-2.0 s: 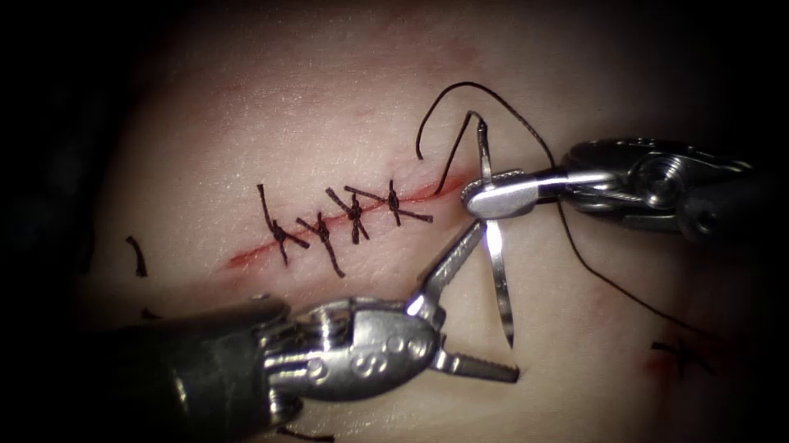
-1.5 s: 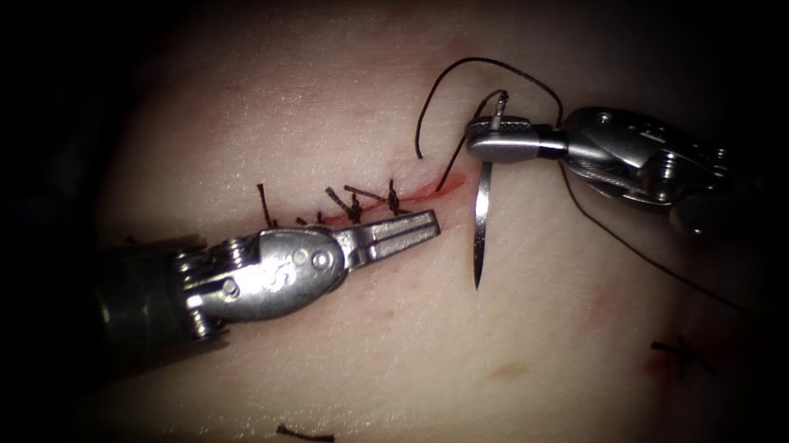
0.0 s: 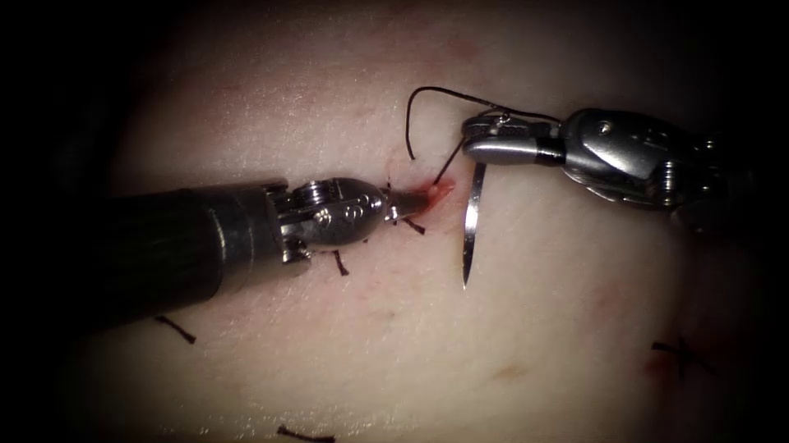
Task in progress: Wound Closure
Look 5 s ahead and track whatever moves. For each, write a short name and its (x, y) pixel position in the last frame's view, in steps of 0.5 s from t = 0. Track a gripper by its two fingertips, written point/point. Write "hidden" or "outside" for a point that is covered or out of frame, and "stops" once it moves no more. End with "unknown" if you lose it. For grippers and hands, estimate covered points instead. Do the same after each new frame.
curved suture needle: (476, 201) (457, 185) (435, 170) (439, 160) (435, 178) (435, 176) (432, 174) (429, 174) (429, 177) (431, 182) (430, 188)
black suture thread: (499, 127) (493, 123) (499, 113) (499, 113) (499, 127) (500, 120) (502, 115) (499, 112) (499, 107) (496, 101) (496, 98)
left gripper: (428, 194)/(428, 204) (429, 192)/(429, 202) (430, 201)/(429, 214) (428, 202)/(425, 215) (427, 202)/(424, 215) (406, 200)/(413, 226) (433, 254)/(437, 268) (437, 259)/(440, 272) (441, 252)/(443, 265) (439, 252)/(441, 264) (439, 259)/(441, 269)
right gripper: (465, 127)/(465, 148) (440, 116)/(440, 141) (418, 98)/(417, 124) (423, 102)/(423, 126) (422, 123)/(420, 148) (423, 119)/(422, 142) (418, 116)/(414, 140) (411, 122)/(410, 146) (408, 119)/(408, 142) (409, 112)/(409, 135) (404, 114)/(404, 134)

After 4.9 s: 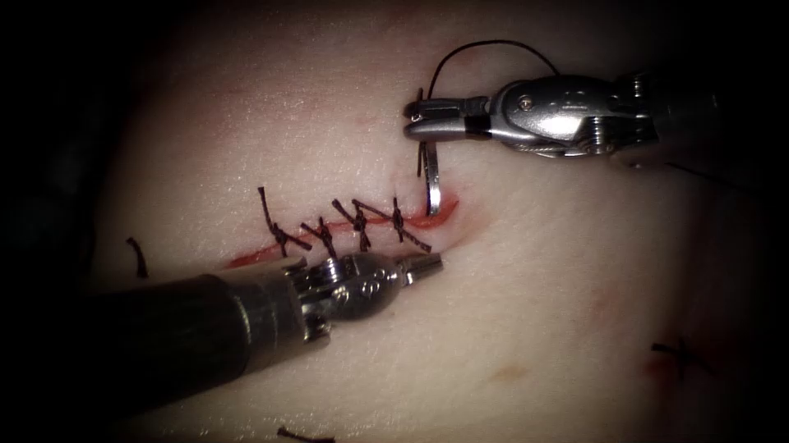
curved suture needle: (430, 186) (430, 196) (431, 204) (433, 207) (435, 209) (433, 205) (433, 209) (436, 228) (438, 265) (441, 303) (426, 382)
black suture thread: (496, 98) (500, 97) (506, 96) (509, 97) (512, 98) (509, 95) (512, 98) (515, 118) (522, 154) (529, 190) (516, 197)
left gripper: (440, 256)/(443, 267) (435, 270)/(437, 277) (431, 280)/(434, 290) (428, 283)/(432, 301) (424, 287)/(429, 311) (446, 247)/(452, 285) (451, 237)/(454, 289) (466, 258)/(471, 303) (479, 301)/(484, 337) (492, 343)/(497, 371) outside
right gripper: (406, 111)/(404, 130) (400, 130)/(401, 149) (403, 147)/(406, 168) (415, 154)/(423, 184) (428, 161)/(440, 201) (474, 152)/(488, 189) (488, 153)/(502, 188) (487, 166)/(498, 198) (492, 191)/(497, 214) (496, 216)/(497, 231) (473, 221)/(475, 282)

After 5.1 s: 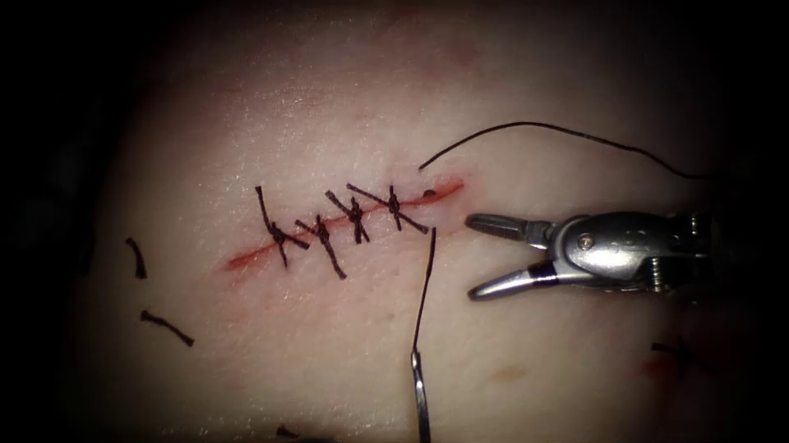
curved suture needle: (422, 400) (394, 417) (404, 432) hidden (270, 418) (113, 404) hidden hidden hidden (147, 397) (181, 390)
black suture thread: (513, 197) (487, 160) (469, 186) (481, 209) (401, 265) (319, 241) (314, 198) (314, 201) (317, 215) (327, 266) (335, 269)
right gripper: (467, 220)/(470, 294) (430, 202)/(425, 279) (422, 226)/(420, 257) (449, 265)/(449, 277) (424, 395)/(424, 407) (432, 298)/(431, 387) (443, 212)/(435, 291) (436, 203)/(425, 263) (434, 256)/(433, 268) (452, 380)/(450, 391) (443, 419)/(443, 438)

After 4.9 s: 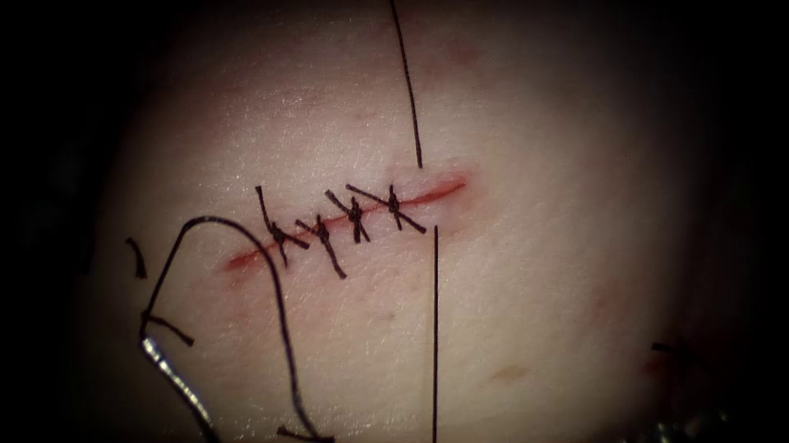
curved suture needle: (181, 390) hidden hidden hidden hidden hidden hidden hidden (147, 332) (170, 336) (178, 331)
black suture thread: (327, 271) (370, 265) (352, 260) (345, 251) (339, 257) (329, 276) (318, 294) (314, 302) (304, 292) stops
left gripper: outside outside outside outside outside outside outside outside (185, 397)/(202, 426) (213, 396)/(229, 425) (221, 388)/(236, 416)
right gripper: (434, 441)/(434, 441) (480, 325)/(478, 420) (494, 255)/(486, 338) (453, 237)/(448, 276) outside outside outside (503, 385)/(493, 441) (518, 207)/(496, 282) (416, 89)/(384, 150) (374, 94)/(363, 116)

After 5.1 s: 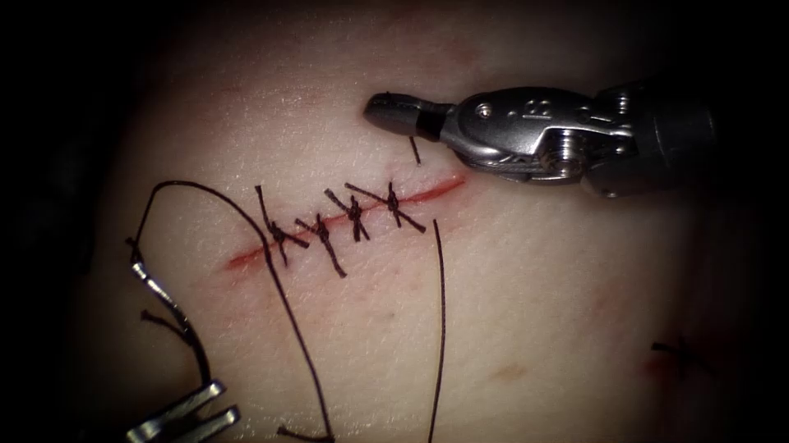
curved suture needle: (179, 330) (211, 332) (251, 357) (251, 357) (251, 357) (251, 357) (251, 357) (272, 354) (289, 355) stops
black suture thread: (308, 289) (314, 289) (327, 302) (327, 302) (327, 302) (329, 300) (335, 298) (388, 277) (423, 262) (459, 253) (443, 248)
left gripper: (222, 386)/(237, 413) (244, 367)/(266, 416) (102, 338)/(80, 437) (168, 274)/(223, 379) (214, 271)/(245, 350) (245, 262)/(266, 317) (295, 233)/(301, 250) (374, 158)/(380, 174) (382, 136)/(388, 151) (367, 205)/(374, 219) (344, 257)/(351, 274)
right gripper: (370, 100)/(365, 113) (392, 78)/(386, 92) (415, 87)/(401, 123) (423, 105)/(410, 137) (433, 112)/(423, 139) (433, 131)/(425, 154) (441, 171)/(438, 183) (372, 251)/(370, 265) (356, 241)/(353, 257) (368, 157)/(362, 173) (363, 184)/(359, 198)

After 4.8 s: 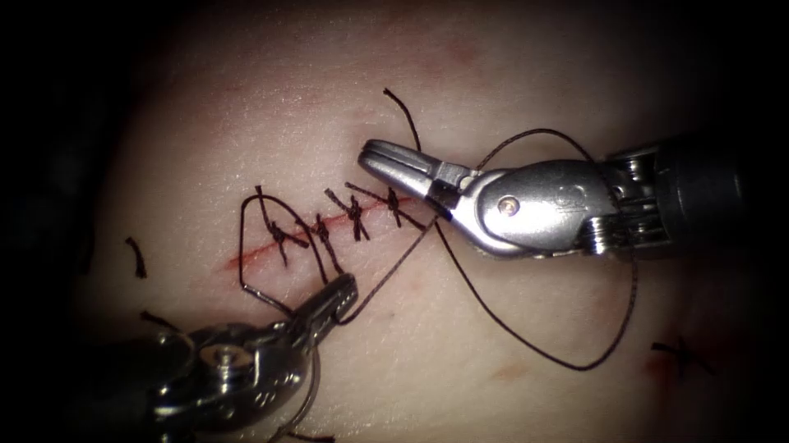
curved suture needle: (290, 358) (292, 358) (317, 351) (343, 345) (345, 352) (344, 357) stops
black suture thread: (462, 246) (413, 250) (416, 239) (419, 228) (419, 228) (407, 246) (402, 242) (408, 240) (409, 236) (413, 234) (423, 234)
left gripper: (349, 277)/(355, 293) (338, 228)/(345, 245) (348, 199)/(354, 215) (359, 170)/(364, 185) (355, 253)/(361, 265) (362, 330)/(369, 342) (374, 329)/(381, 343) (383, 320)/(390, 334) (371, 286)/(378, 301) (333, 246)/(340, 261) (285, 210)/(293, 226)
right gripper: (366, 145)/(360, 160) (359, 242)/(357, 255) (357, 258)/(357, 272) (355, 273)/(357, 289) (372, 159)/(361, 214) (390, 144)/(361, 220) (393, 132)/(363, 204) (411, 123)/(376, 190) (403, 126)/(366, 201) (401, 141)/(368, 221) (419, 157)/(392, 235)

